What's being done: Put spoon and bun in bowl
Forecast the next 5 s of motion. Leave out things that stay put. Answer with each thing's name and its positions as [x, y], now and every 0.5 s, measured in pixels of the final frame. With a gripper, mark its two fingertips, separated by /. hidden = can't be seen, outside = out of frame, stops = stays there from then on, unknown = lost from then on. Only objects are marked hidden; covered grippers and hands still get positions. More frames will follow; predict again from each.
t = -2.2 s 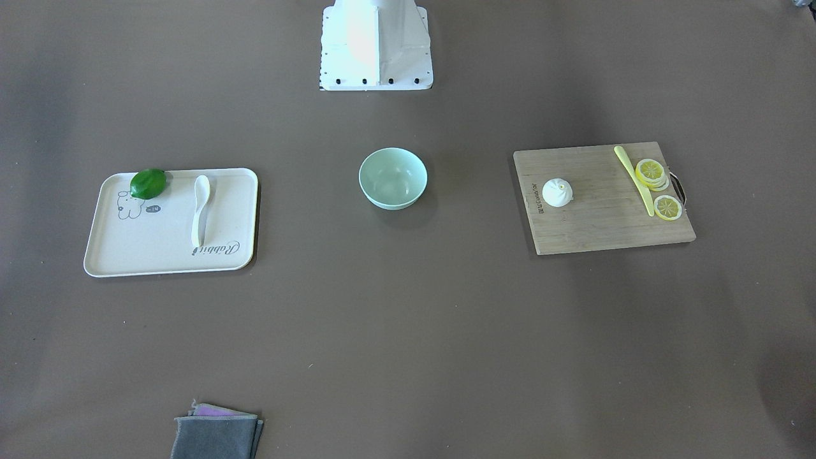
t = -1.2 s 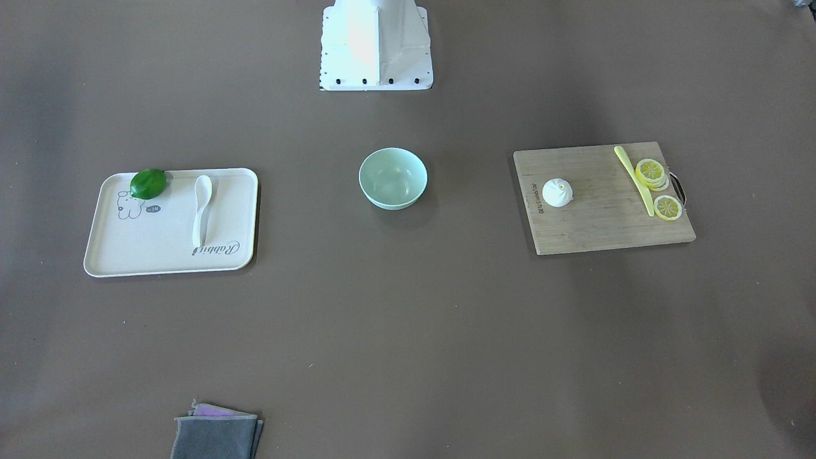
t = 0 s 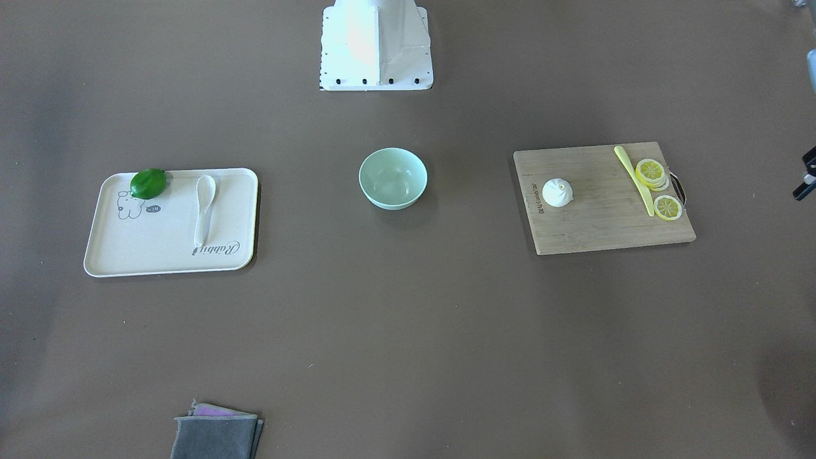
white bun: [557, 193] [557, 193] [557, 193] [557, 193] [556, 193] [537, 191] [495, 188] [452, 184] [415, 172] [389, 164] [393, 181]
robot's left gripper: outside/[802, 197] [699, 237]/[654, 211] [613, 220]/[573, 195] [577, 198]/[540, 176] [575, 201]/[540, 181] [560, 199]/[542, 188] [525, 200]/[515, 193] [462, 195]/[450, 187] [403, 164]/[390, 154] [409, 161]/[376, 136] [458, 185]/[420, 158]
robot's right gripper: outside [7, 194]/outside [86, 206]/[36, 205] [97, 205]/[48, 204] [99, 205]/[49, 205] [98, 206]/[48, 205] [98, 206]/[48, 206] [98, 207]/[48, 206] [98, 207]/[48, 206] [101, 207]/[51, 207] [141, 212]/[95, 210]

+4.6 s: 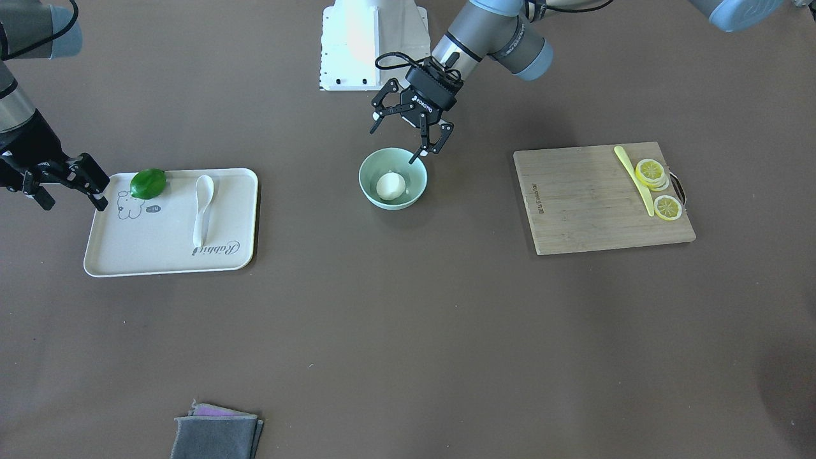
white spoon: [201, 207] [201, 207] [201, 207] [201, 207] [206, 206] [229, 201] [251, 197] [279, 192] [324, 184] [369, 176] [384, 177]
robot's left gripper: [411, 162]/[376, 134] [480, 195]/[442, 167] [638, 220]/[596, 191] [675, 223]/[632, 194] stops
robot's right gripper: [103, 208]/[53, 207] [155, 213]/[109, 210] [205, 214]/[161, 210] [209, 222]/[179, 219] [211, 225]/[186, 223] [210, 226]/[206, 226] [216, 222]/[212, 222] [287, 204]/[284, 203] [371, 182]/[368, 180] [384, 184]/[381, 182] [375, 188]/[373, 187]

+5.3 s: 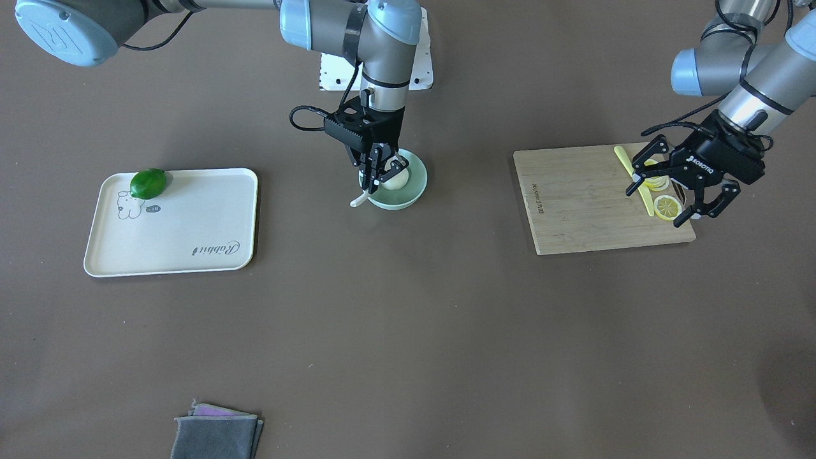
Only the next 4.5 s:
robot's left gripper: [675, 223]/[631, 194] [675, 223]/[632, 194] [714, 222]/[667, 198] [811, 196]/[762, 174] outside/[795, 156] outside/[804, 140] outside/[809, 141] stops
robot's right gripper: [372, 191]/[369, 189] [381, 193]/[349, 179] [294, 209]/[244, 196] [137, 232]/[74, 230] [5, 214]/outside outside outside outside stops

